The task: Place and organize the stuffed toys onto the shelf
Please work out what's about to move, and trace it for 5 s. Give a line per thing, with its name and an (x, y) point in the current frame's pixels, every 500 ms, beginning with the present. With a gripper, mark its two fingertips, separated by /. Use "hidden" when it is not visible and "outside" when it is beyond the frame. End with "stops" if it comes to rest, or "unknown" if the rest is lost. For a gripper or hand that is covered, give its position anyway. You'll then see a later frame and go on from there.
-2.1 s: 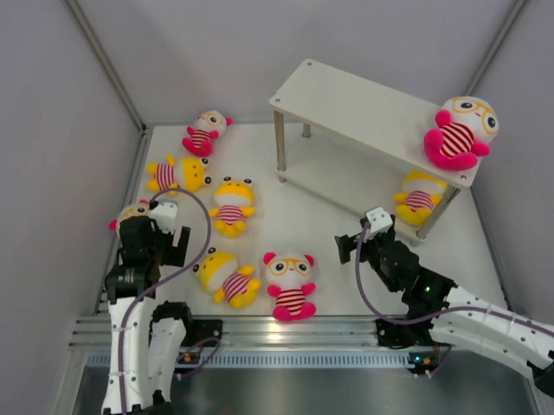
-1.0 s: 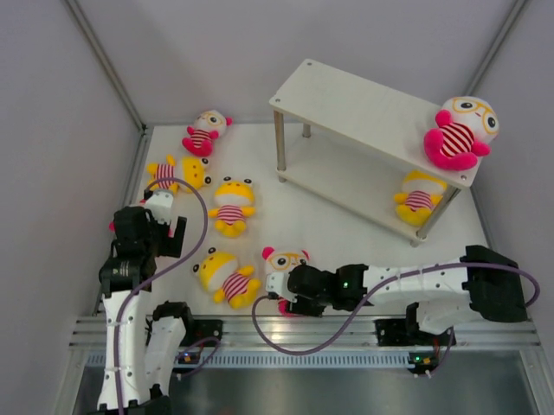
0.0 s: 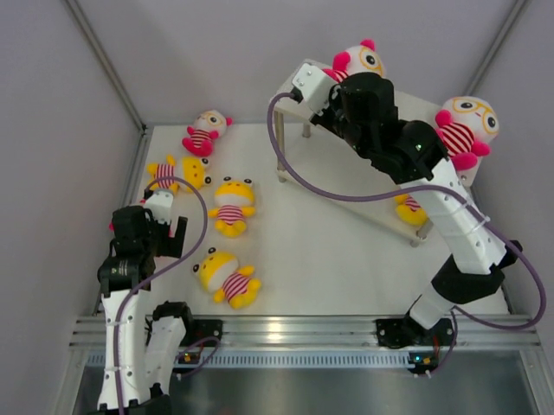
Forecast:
pink panda plush: (353, 74) (377, 89) (398, 102) (394, 105) stops
pink panda plush: (143, 227) (143, 227) (143, 227) (143, 227) (143, 227) (146, 219) (151, 205) (171, 197) (186, 191) (205, 146) (271, 66)
robot's left gripper: (143, 232)/(177, 239) (147, 232)/(180, 239) (149, 232)/(182, 239) (142, 208)/(172, 217) (116, 227)/(148, 228) (137, 232)/(151, 230) (140, 222)/(142, 221) (172, 207)/(173, 207) (183, 205)/(184, 205) (144, 189)/(176, 193) (124, 188)/(160, 190)
robot's right gripper: (336, 104)/(337, 103) (394, 128)/(395, 127) (379, 150)/(405, 115) (346, 149)/(378, 112) (317, 166)/(341, 127) (298, 176)/(316, 138) (272, 206)/(284, 167) (211, 233)/(213, 196) (196, 223)/(198, 203) (198, 174)/(199, 173) (285, 60)/(286, 59)

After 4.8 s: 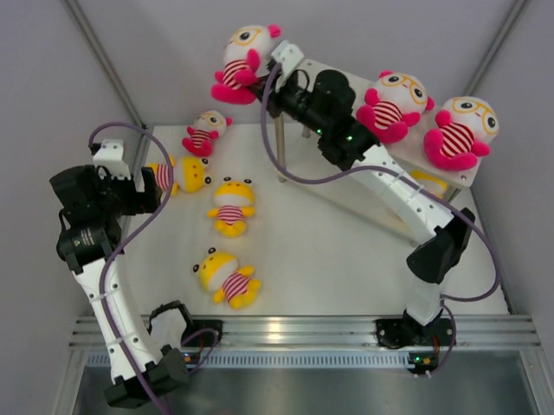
pink panda plush: (392, 106) (392, 106) (397, 110) (399, 112) (399, 113) (402, 115) stops
pink panda plush: (244, 64) (302, 69) (338, 77) (347, 83) (350, 88) (356, 94) (359, 97) stops
pink panda plush: (205, 132) (205, 132) (205, 132) (205, 132) (205, 132) (205, 132) (205, 132) (205, 132) (203, 132) (209, 137) (229, 148)
robot's left gripper: (124, 187)/(160, 189) (126, 190)/(162, 192) (128, 191)/(163, 193) (130, 191)/(165, 193) (130, 192)/(166, 195) (140, 198)/(169, 202) (168, 164)/(194, 173) (180, 129)/(199, 130) (189, 143)/(196, 142) (199, 142)/(200, 142) (216, 152)/(217, 152)
robot's right gripper: (246, 85)/(247, 83) (315, 70)/(316, 69) (338, 88)/(339, 87) (338, 86)/(367, 69) (339, 87)/(365, 72) (355, 94)/(358, 92) (341, 98)/(372, 82) (346, 98)/(379, 77) (344, 101)/(376, 79) (343, 101)/(376, 78) (326, 106)/(358, 79)

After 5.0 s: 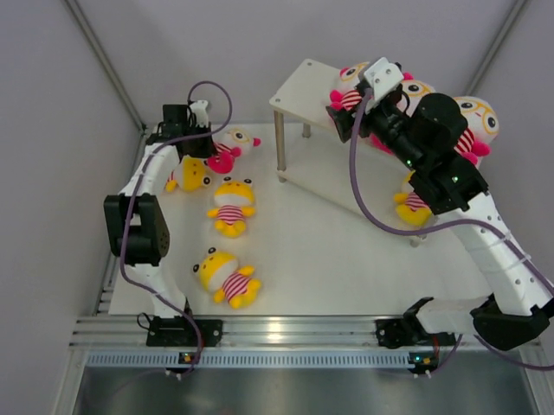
pink panda plush: (230, 149) (222, 142) (221, 159) (227, 175) (244, 97) (304, 76) (312, 74) stops
robot's left gripper: (216, 152)/(217, 152) (202, 148)/(203, 148) (205, 165)/(206, 165) (180, 154)/(202, 159) (144, 149)/(174, 155) (150, 157)/(179, 163) (154, 158)/(181, 165) (169, 185)/(193, 193) (165, 213)/(190, 220) (157, 229)/(182, 234) (156, 229)/(181, 234)
robot's right gripper: (326, 106)/(358, 79) (232, 178)/(245, 145) (209, 179)/(215, 160) (211, 155)/(211, 153) (233, 78)/(233, 76) (297, 60)/(298, 59) (300, 89)/(306, 78) (297, 87)/(323, 49) (255, 230)/(252, 192) (254, 292)/(244, 263) (249, 285)/(248, 282)

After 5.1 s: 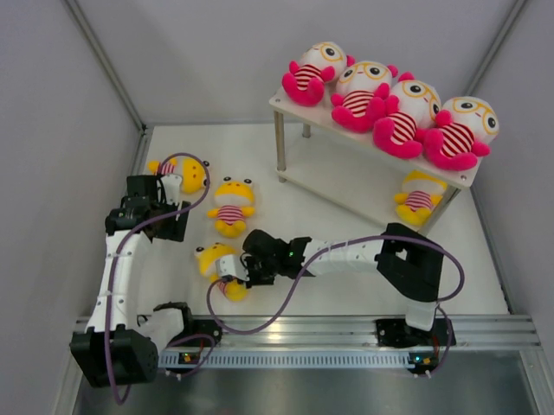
yellow frog plush: (223, 271) (253, 236) (318, 175) (312, 161) (317, 154) stops
yellow frog plush: (232, 207) (235, 206) (235, 206) (235, 206) (235, 206) (235, 206) (235, 206) (235, 206) (239, 206) (285, 200) (359, 175)
robot's left gripper: (156, 229)/(181, 234) (158, 229)/(183, 234) (160, 229)/(185, 234) (160, 229)/(185, 234) (160, 229)/(185, 234) (160, 229)/(185, 234) (160, 229)/(184, 234) (152, 237)/(178, 242) (146, 240)/(173, 244) (148, 239)/(174, 243) (151, 234)/(176, 238)
robot's right gripper: (249, 281)/(249, 280) (282, 236)/(282, 235) (336, 190)/(337, 189) (323, 172)/(324, 171) (327, 169)/(328, 169) (312, 177)/(327, 166) (267, 208)/(281, 180) (246, 234)/(250, 208) (246, 220)/(246, 219) (287, 213)/(288, 212) (351, 191)/(352, 190)

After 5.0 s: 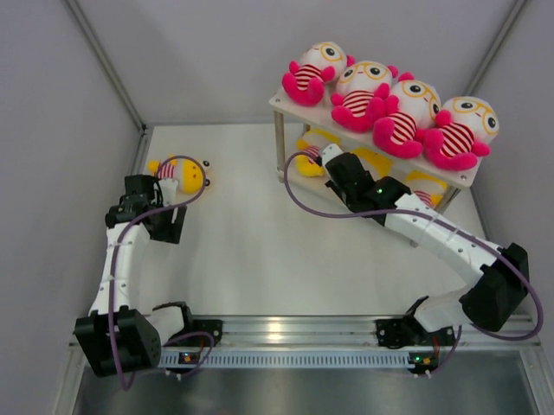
yellow frog plush: (179, 175) (179, 175) (179, 175) (179, 175) (181, 175) (190, 175) (204, 183) (206, 186) (214, 185) (229, 190) (300, 229)
robot's left gripper: (151, 233)/(177, 238) (150, 233)/(176, 238) (151, 222)/(176, 229) (175, 173)/(196, 183) (189, 171)/(193, 172) (198, 172)/(199, 172) (205, 172)/(206, 171) (208, 174)/(209, 173) (207, 176)/(208, 175) (193, 180)/(214, 171) (185, 170)/(212, 170)
robot's right gripper: (354, 189)/(355, 188) (350, 181)/(351, 180) (344, 189)/(358, 175) (340, 185)/(359, 167) (322, 195)/(338, 175) (263, 213)/(272, 186) (198, 239)/(195, 213) (197, 219)/(192, 195) (205, 198)/(205, 197) (226, 211)/(226, 210) (275, 216)/(275, 215)

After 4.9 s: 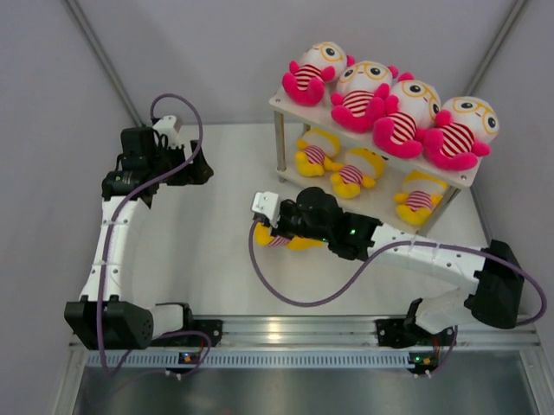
yellow frog plush: (357, 172) (357, 172) (357, 172) (357, 172) (357, 172) (356, 170) (352, 165) stops
yellow frog plush: (290, 232) (342, 218) (379, 210) (377, 196) (381, 191) (385, 188) (383, 182) stops
robot's right gripper: (261, 218)/(261, 217) (318, 209)/(318, 208) (347, 202)/(348, 200) (346, 196)/(346, 195) (350, 193)/(350, 191) (362, 198)/(361, 197) (353, 187)/(353, 186) (357, 197)/(356, 191) (346, 203)/(348, 176) (340, 201)/(349, 175) (349, 200)/(356, 176)

